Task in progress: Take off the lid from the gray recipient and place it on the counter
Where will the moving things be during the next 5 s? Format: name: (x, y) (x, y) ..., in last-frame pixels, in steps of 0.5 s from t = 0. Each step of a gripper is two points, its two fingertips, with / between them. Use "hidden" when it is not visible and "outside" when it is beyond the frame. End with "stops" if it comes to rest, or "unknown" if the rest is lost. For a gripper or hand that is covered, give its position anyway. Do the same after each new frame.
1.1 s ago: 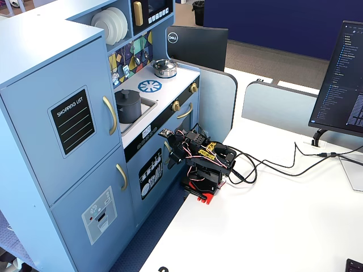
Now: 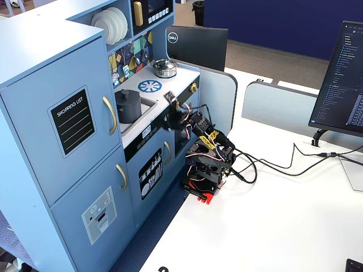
gray pot lid: (126, 97) (126, 97) (126, 97) (126, 97) (126, 96) (137, 91) (155, 85) (159, 90) (158, 93) stops
black robot gripper: (161, 127)/(163, 125) (138, 104)/(145, 99) (125, 98)/(132, 91) (118, 98)/(125, 91) (118, 97)/(122, 92) (130, 90)/(133, 88) (150, 83)/(154, 81) (154, 86)/(158, 85) (150, 91)/(158, 88) (146, 86)/(161, 82) (154, 105)/(162, 102)

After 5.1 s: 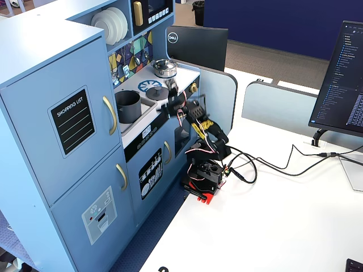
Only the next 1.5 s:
black robot gripper: (156, 110)/(162, 107) (163, 158)/(164, 157) (170, 169)/(172, 168) (169, 168)/(170, 168)

